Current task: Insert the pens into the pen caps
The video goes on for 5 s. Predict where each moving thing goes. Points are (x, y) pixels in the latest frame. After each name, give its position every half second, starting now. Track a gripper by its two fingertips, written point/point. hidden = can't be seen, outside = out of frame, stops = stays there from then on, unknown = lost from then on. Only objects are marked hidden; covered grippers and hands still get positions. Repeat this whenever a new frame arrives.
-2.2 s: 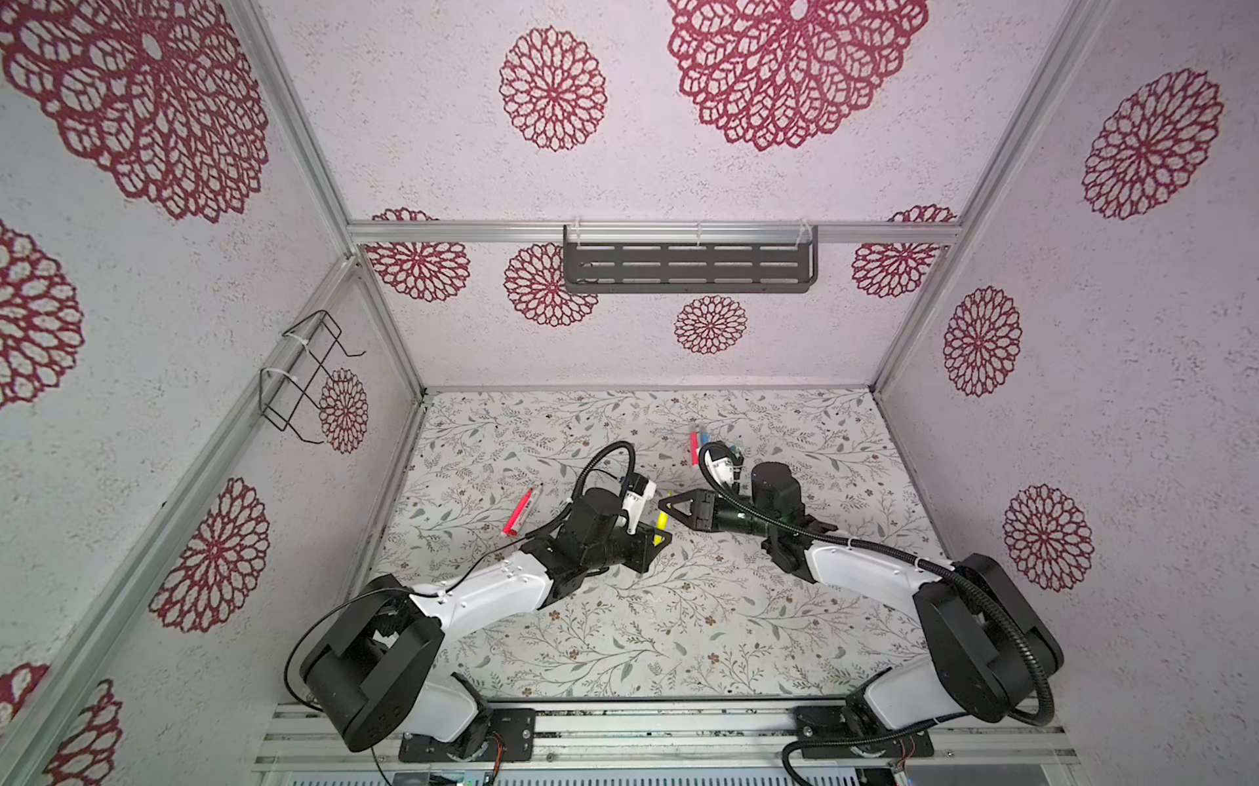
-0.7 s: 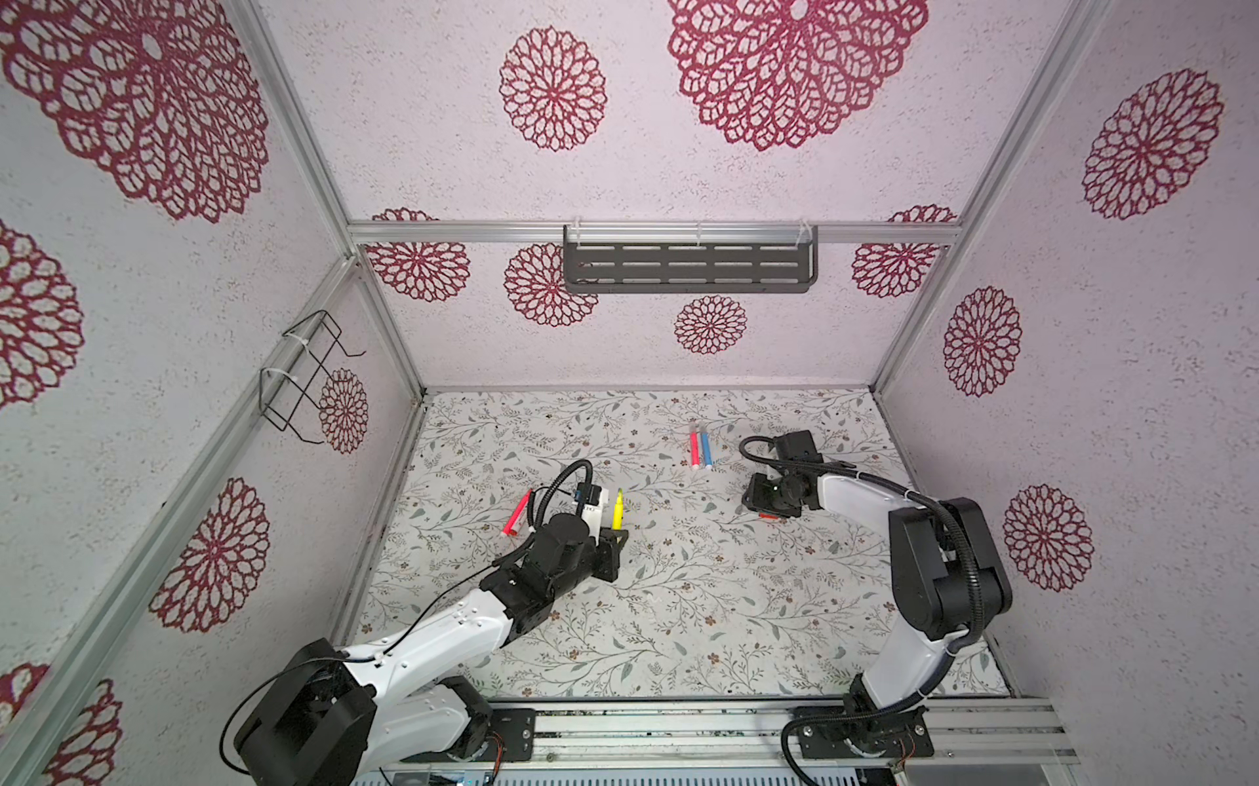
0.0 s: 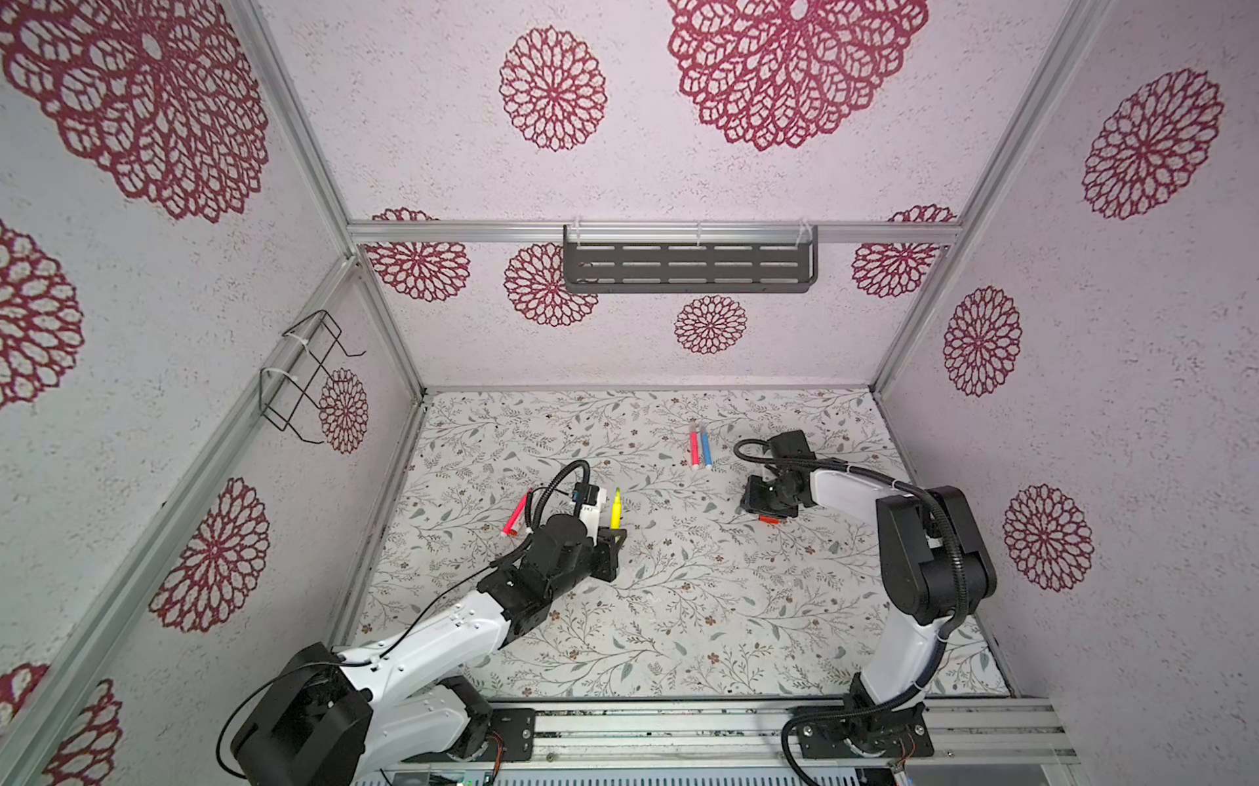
yellow highlighter pen: (616, 513) (614, 513) (612, 513) (609, 513) (607, 515) (605, 516) (604, 515) (604, 516) (604, 517) (629, 520) (659, 518)
robot's left gripper: (617, 532)/(624, 534) (615, 531)/(622, 533) (612, 531)/(619, 532) (611, 530)/(618, 532) (610, 530)/(617, 531) (607, 533)/(615, 535) (606, 533)/(613, 534) (605, 534)/(613, 536) (605, 534)/(613, 536) (630, 535)/(636, 537) (670, 533)/(676, 536)
robot's right gripper: (741, 504)/(757, 507) (731, 503)/(746, 506) (717, 505)/(731, 507) (718, 528)/(732, 528) (733, 504)/(753, 507) (737, 507)/(756, 512) (738, 512)/(753, 516) (742, 513)/(750, 515) (726, 501)/(732, 502) (696, 468)/(699, 468) (679, 456)/(680, 456)

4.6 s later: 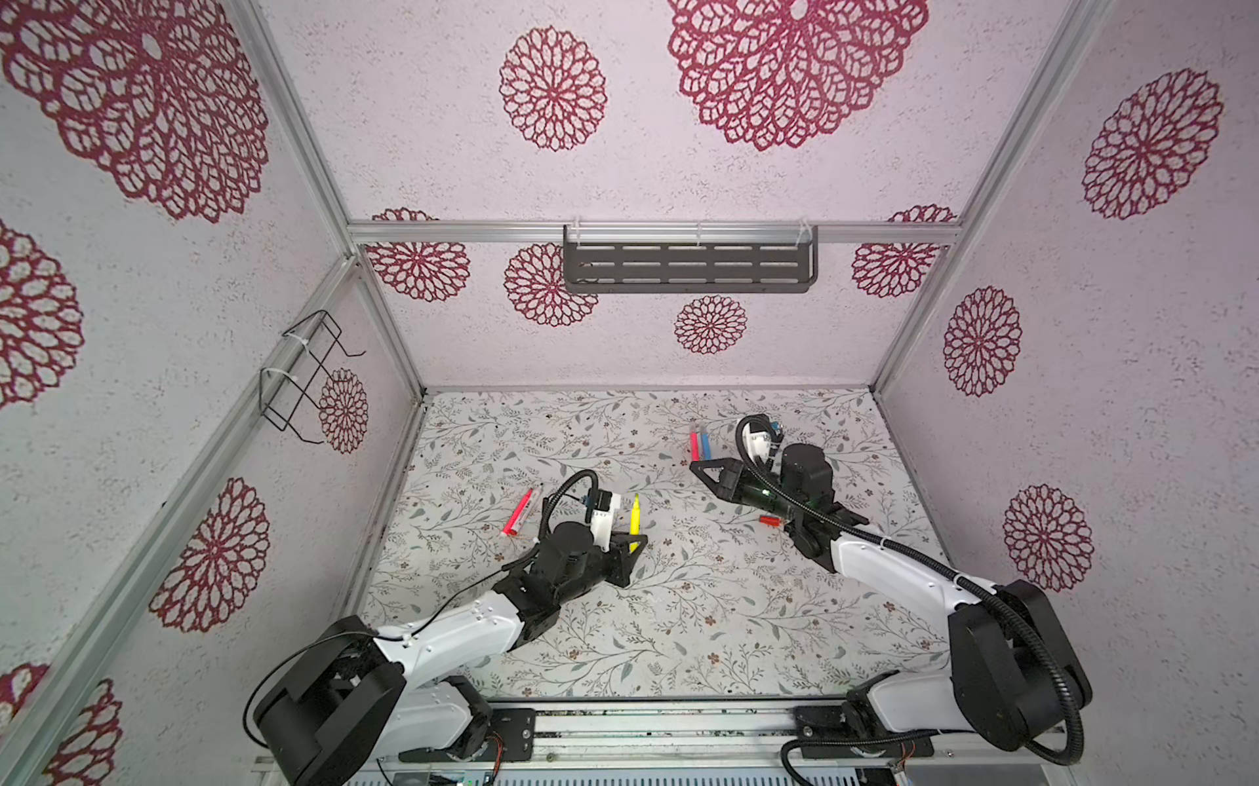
yellow highlighter pen: (635, 521) (665, 517) stops
clear pen cap: (689, 470) (671, 464) (667, 466) (661, 474) (663, 477) (663, 483) (668, 481) (674, 461) (666, 482) stops
robot's left gripper: (640, 539)/(646, 541) (671, 533)/(677, 535) (675, 533)/(681, 536) stops
robot's right gripper: (692, 465)/(695, 466) (675, 458)/(677, 458) (671, 461)/(672, 461) (667, 467)/(668, 467) (666, 473)/(668, 473) (665, 479)/(666, 479) (674, 491)/(676, 485) (679, 451)/(687, 443) (665, 480)/(676, 473) stops

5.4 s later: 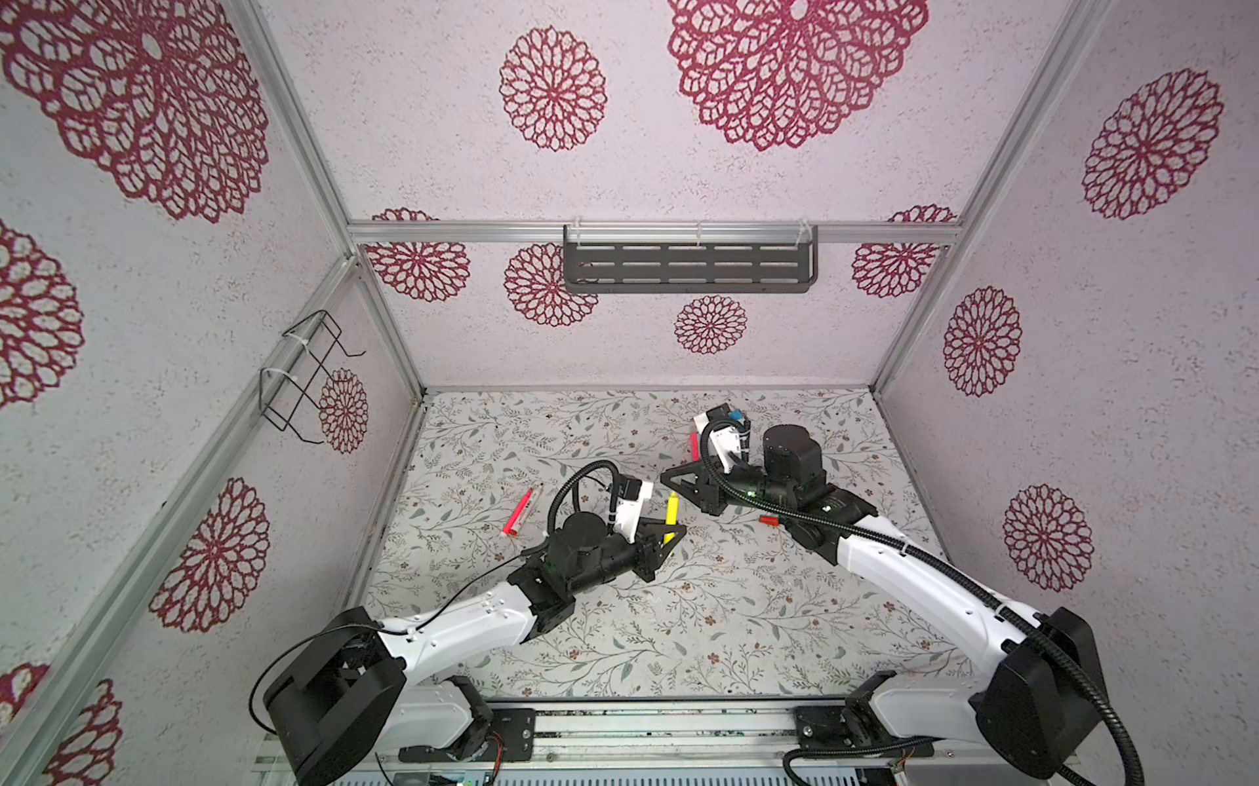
yellow highlighter pen: (671, 517) (661, 529) (640, 544) (627, 545) (616, 521) (610, 499) (616, 497) (626, 501) (629, 499) (678, 477) (727, 465)
clear pen cap: (659, 481) (655, 495) (637, 506) (626, 507) (616, 487) (608, 470) (614, 468) (626, 470) (629, 470) (681, 446) (729, 443)
robot's left gripper: (680, 528)/(686, 531) (667, 537)/(673, 540) (643, 550)/(648, 553) (635, 556)/(640, 558) (623, 539)/(628, 541) (622, 512)/(627, 515) (627, 511)/(632, 514) (637, 514)/(643, 517) (642, 515)/(647, 518) (599, 510)/(623, 513) (577, 517)/(603, 518)
robot's right gripper: (661, 478)/(664, 475) (652, 493)/(656, 491) (628, 509)/(631, 507) (622, 514)/(625, 512) (602, 495)/(607, 493) (647, 485)/(661, 478) (647, 482)/(658, 473) (624, 498)/(630, 489) (621, 498)/(624, 495) (675, 455)/(680, 455) (727, 449)/(732, 450)

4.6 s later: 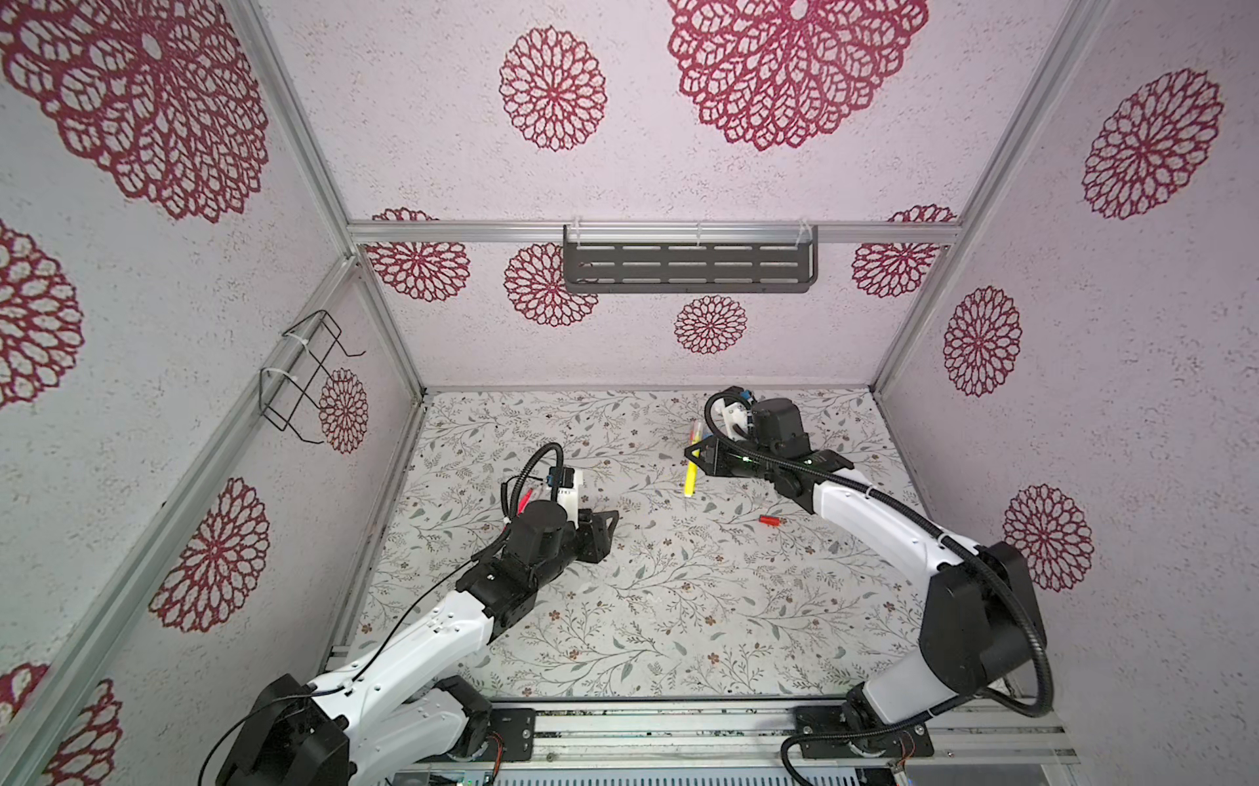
yellow highlighter pen: (690, 472) (736, 464) (730, 454) (718, 451) stops
orange-red highlighter pen: (517, 511) (517, 511) (517, 511) (517, 511) hidden hidden (517, 511) (518, 512) (523, 513) (537, 513) (549, 516)
clear pen cap: (694, 440) (738, 444) (730, 436) (715, 433) stops
white pen with red tip: hidden hidden hidden hidden hidden hidden (537, 507) (536, 509) (539, 515) (567, 522) (596, 527)
robot's left gripper: (592, 514)/(618, 516) (574, 516)/(601, 517) (567, 520)/(594, 520) (563, 520)/(591, 520) (549, 521)/(577, 519) (513, 524)/(535, 517) (505, 515)/(517, 510) (508, 508)/(520, 502) (518, 515)/(530, 510) (533, 515)/(543, 512) (543, 515)/(550, 513)
robot's right gripper: (688, 452)/(693, 452) (734, 445)/(740, 446) (728, 436)/(734, 437) (709, 430)/(724, 434) (711, 423)/(727, 427) (699, 442)/(714, 442) (700, 470)/(716, 467) (703, 481)/(719, 477) (707, 480)/(722, 475) (710, 479)/(726, 475) (714, 494)/(732, 490)

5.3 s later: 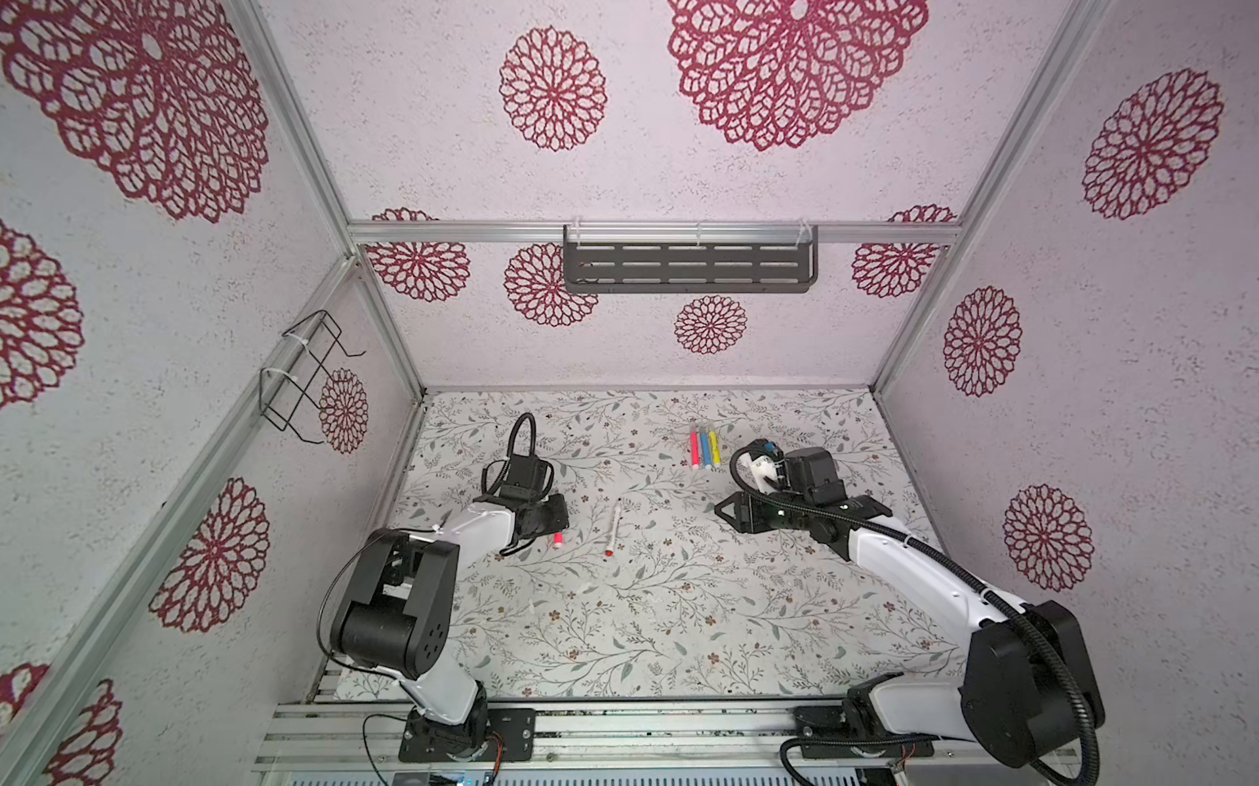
orange-red highlighter pen: (559, 521) (604, 505) (651, 507) (675, 513) (681, 523) (681, 521) (683, 517) (669, 505) (651, 513) (643, 517) (641, 519)
white pen with red tip: (612, 531) (627, 533) (637, 534) (637, 534) (637, 534) (637, 534) hidden hidden hidden (637, 534) (637, 534)
robot's left gripper: (556, 519)/(562, 517) (603, 506)/(610, 506) (650, 506)/(656, 507) (676, 513)/(681, 514) (681, 515)/(687, 517) (680, 516)/(692, 521) (684, 524)/(692, 527) (671, 519)/(677, 521) (653, 528)/(659, 530) (645, 532)/(652, 535) (643, 533)/(650, 534)
robot's right gripper: (716, 509)/(734, 507) (713, 514)/(731, 512) (699, 511)/(713, 511) (683, 501)/(693, 501) (678, 495)/(688, 495) (677, 497)/(679, 497) (676, 495)/(679, 495) (687, 487)/(702, 488) (752, 482)/(774, 489) (760, 487)/(782, 493) (750, 496)/(768, 501)

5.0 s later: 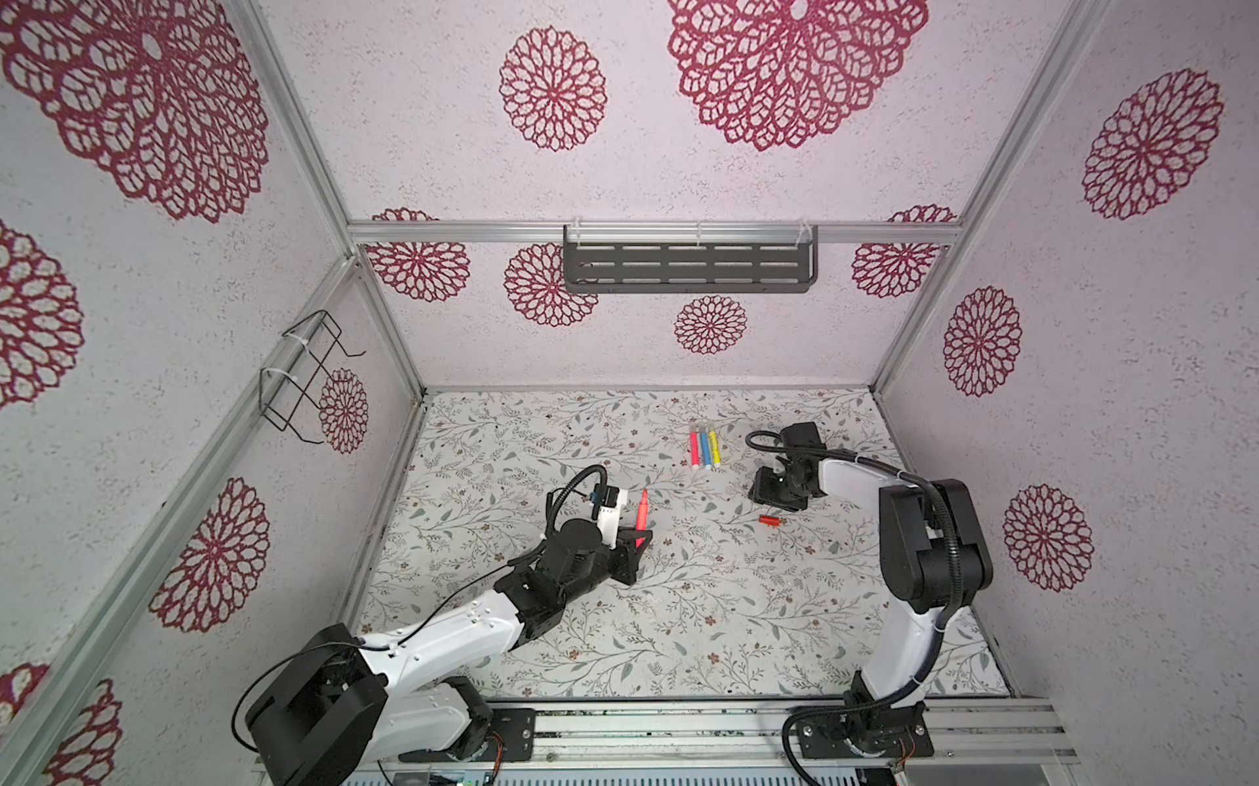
robot's right gripper: (750, 496)/(768, 501) (730, 509)/(748, 512) (735, 490)/(755, 494) (731, 497)/(750, 500) (705, 497)/(723, 498) (717, 519)/(737, 520) (727, 500)/(748, 502) stops

